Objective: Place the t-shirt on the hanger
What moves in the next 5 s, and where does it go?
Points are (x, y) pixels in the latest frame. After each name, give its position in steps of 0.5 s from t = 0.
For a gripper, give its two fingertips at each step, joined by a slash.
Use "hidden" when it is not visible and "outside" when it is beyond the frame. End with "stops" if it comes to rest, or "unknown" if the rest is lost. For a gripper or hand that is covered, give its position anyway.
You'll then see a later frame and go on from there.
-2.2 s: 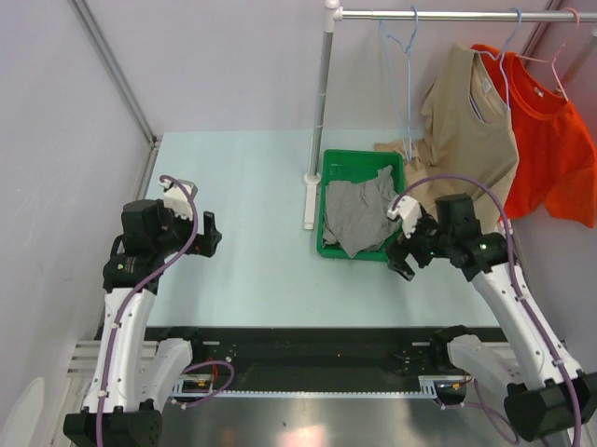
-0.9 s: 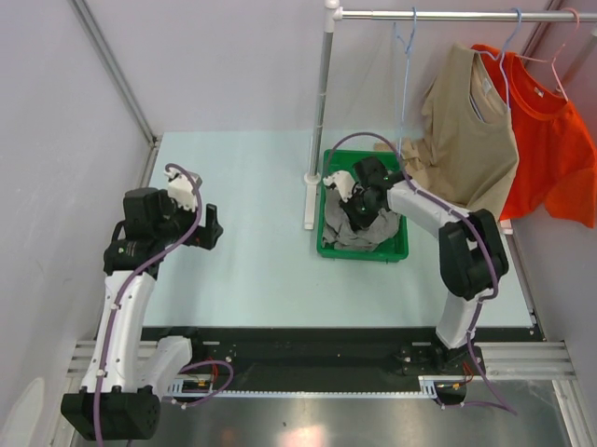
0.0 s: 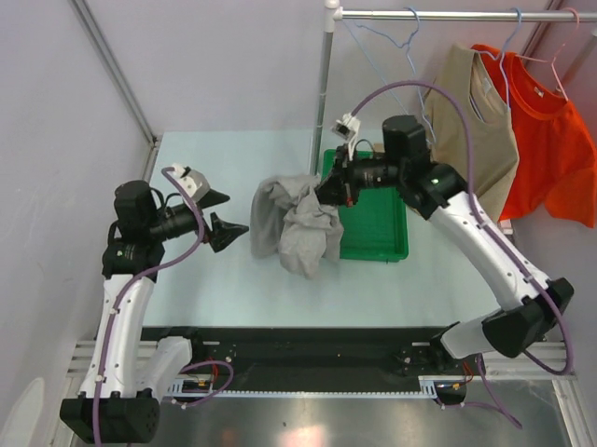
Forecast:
gray t-shirt: (297, 223) (303, 240) (308, 254) (314, 244) (319, 233) (321, 199) (328, 152) (314, 177) (287, 223) (283, 231) (284, 233)
robot's left gripper: (230, 198)/(248, 226) (234, 244)/(247, 272) (247, 267)/(252, 297) (246, 264)/(250, 284) (226, 231)/(226, 231) (209, 167)/(209, 167) (190, 125)/(190, 125) (214, 204)/(214, 204) (191, 234)/(204, 257) (245, 219)/(248, 244) (292, 212)/(290, 237)
robot's right gripper: (309, 197)/(309, 197) (345, 229)/(357, 220) (325, 269)/(330, 244) (323, 244)/(323, 244) (342, 178)/(342, 178) (352, 116)/(352, 116) (391, 45)/(391, 45) (332, 71)/(332, 71) (217, 187)/(227, 167) (304, 186)/(313, 167) (352, 239)/(357, 228)

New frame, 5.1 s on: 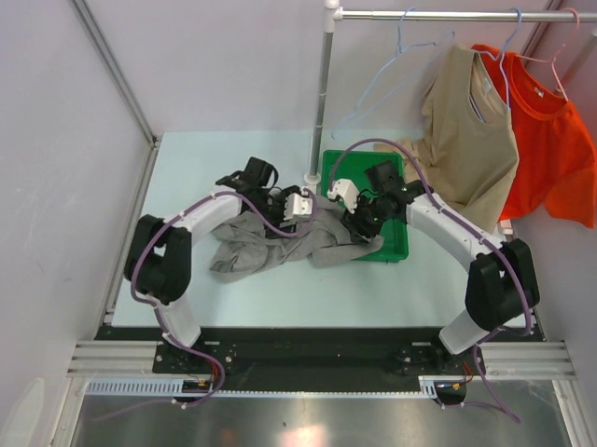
gray t-shirt: (285, 233) (285, 233) (285, 232) (292, 229) (294, 236) (295, 239) (292, 235) (283, 218) (276, 171) (269, 123) (291, 148)
robot's left gripper: (294, 212)/(292, 237) (288, 218)/(288, 218) (278, 219)/(278, 219) (261, 234)/(261, 253) (277, 228)/(277, 248) (293, 215)/(292, 233) (292, 226)/(292, 226) (266, 166)/(266, 166) (234, 98)/(234, 98) (176, 18)/(176, 18) (166, 58)/(166, 58)
robot's right gripper: (352, 240)/(357, 228) (354, 245)/(358, 230) (355, 227)/(355, 227) (371, 217)/(371, 217) (371, 229)/(371, 229) (370, 230)/(370, 230) (372, 228)/(372, 228) (363, 188)/(363, 188) (355, 96)/(355, 96) (358, 14)/(358, 14) (387, 28)/(387, 28)

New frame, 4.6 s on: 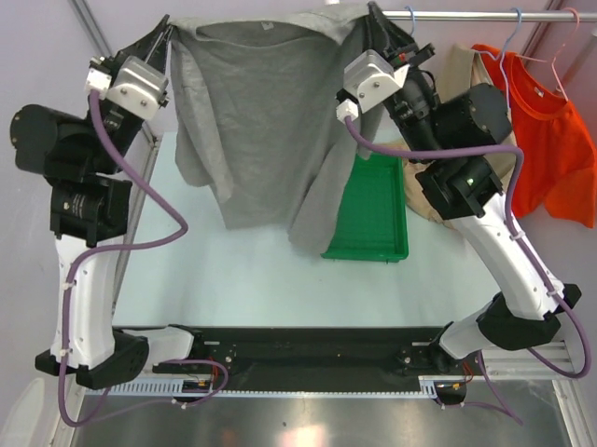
gray t-shirt: (268, 115) (295, 154) (323, 193) (324, 206) (321, 241) (321, 264) stops
light blue wire hanger: (401, 75) (402, 76) (402, 78) (400, 77) (399, 74) (401, 74) (402, 77) (391, 76) (387, 75) (386, 75) (396, 77)
robot's left gripper: (172, 16)/(172, 16) (167, 65)/(167, 65) (247, 111)/(247, 111) (258, 139)/(258, 139) (253, 254)/(253, 254) (267, 243)/(267, 243) (271, 241)/(276, 249) (264, 204)/(278, 231) (258, 188)/(277, 214) (254, 180)/(276, 205) (251, 178)/(274, 203)
robot's right gripper: (366, 3)/(366, 3) (394, 33)/(394, 33) (394, 85)/(394, 85) (393, 124)/(393, 124) (374, 249)/(374, 249) (379, 238)/(379, 238) (370, 250)/(378, 230) (348, 217)/(362, 181) (355, 100)/(389, 89) (371, 69)/(404, 77) (383, 61)/(404, 71)

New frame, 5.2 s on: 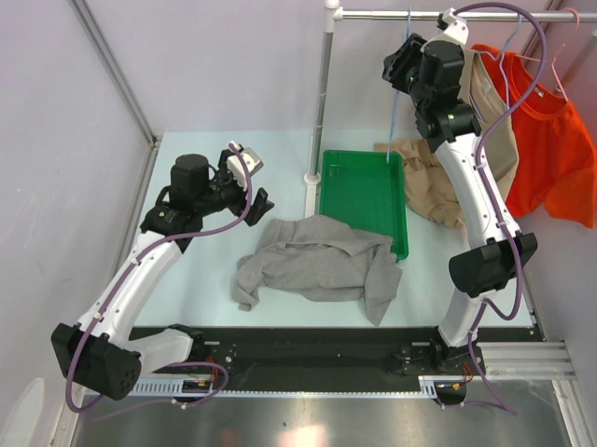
light blue wire hanger: (400, 78) (403, 71) (410, 93) (397, 172) (383, 209) (369, 224) (361, 227) (353, 226) (337, 228) (322, 229) (314, 231)
robot's left gripper: (251, 178)/(274, 203) (252, 178)/(274, 203) (256, 180)/(277, 207) (273, 199)/(284, 225) (276, 234)/(278, 256) (283, 238)/(283, 255) (286, 240)/(286, 244) (286, 239)/(285, 240) (285, 237)/(285, 238) (290, 228)/(290, 228) (283, 221)/(283, 235)
robot's right gripper: (387, 60)/(400, 66) (402, 58)/(402, 58) (410, 88)/(410, 88) (396, 161)/(396, 161) (372, 227)/(372, 227) (362, 229)/(362, 229) (357, 222)/(357, 222) (347, 221)/(347, 221) (329, 224)/(329, 224) (313, 227)/(313, 227) (307, 229)/(307, 229)

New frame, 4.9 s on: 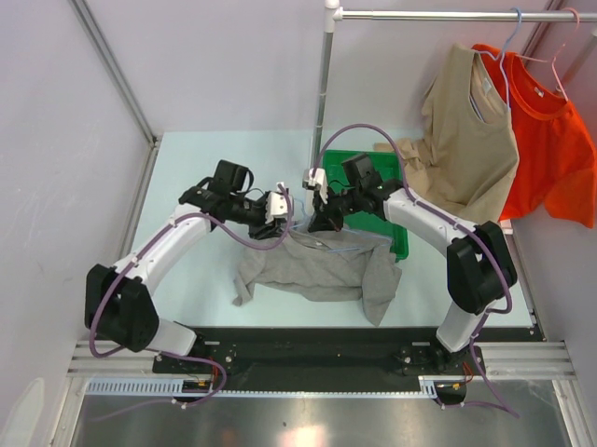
light blue wire hanger: (315, 231) (308, 229) (304, 228) (301, 224) (300, 223) (296, 220) (294, 217) (292, 219) (292, 221) (293, 221) (297, 224)
robot's left gripper: (286, 223)/(286, 235) (278, 214)/(278, 232) (286, 226)/(286, 226) (289, 224)/(289, 224) (288, 224)/(288, 224) (282, 222)/(282, 222) (276, 221)/(276, 221) (273, 227)/(273, 227) (270, 226)/(270, 226) (269, 222)/(269, 222) (277, 223)/(277, 223)
robot's right gripper: (308, 230)/(308, 230) (302, 227)/(302, 227) (302, 226)/(303, 220) (336, 241)/(339, 232) (339, 255)/(340, 243) (355, 238)/(355, 238) (368, 225)/(368, 225) (372, 227)/(372, 227) (371, 226)/(371, 226) (377, 222)/(377, 222) (367, 220)/(367, 220)

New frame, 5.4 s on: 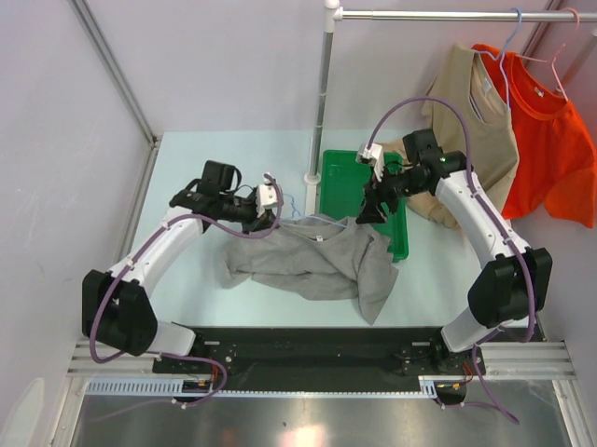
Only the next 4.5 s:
gray t-shirt: (315, 258) (316, 255) (317, 256) (318, 257) (320, 257) (321, 258) (327, 250) (334, 226) (355, 204) (375, 189)
light blue wire hanger: (300, 225) (296, 216) (301, 221) (307, 223) (311, 222) (313, 219) (325, 205) (348, 175) (385, 148) (414, 128)
robot's left gripper: (279, 225)/(279, 225) (276, 215)/(276, 215) (281, 221)/(281, 221) (285, 220)/(285, 220) (291, 220)/(291, 220) (293, 219)/(293, 219) (275, 212)/(276, 218) (274, 164)/(283, 194) (272, 140)/(288, 176) (312, 221)/(318, 251)
robot's right gripper: (357, 221)/(361, 206) (375, 231)/(384, 214) (367, 230)/(371, 218) (350, 235)/(351, 231) (340, 232)/(340, 228) (324, 225)/(324, 225) (335, 211)/(335, 211) (357, 175)/(357, 175) (419, 150)/(419, 150) (432, 128)/(432, 128)

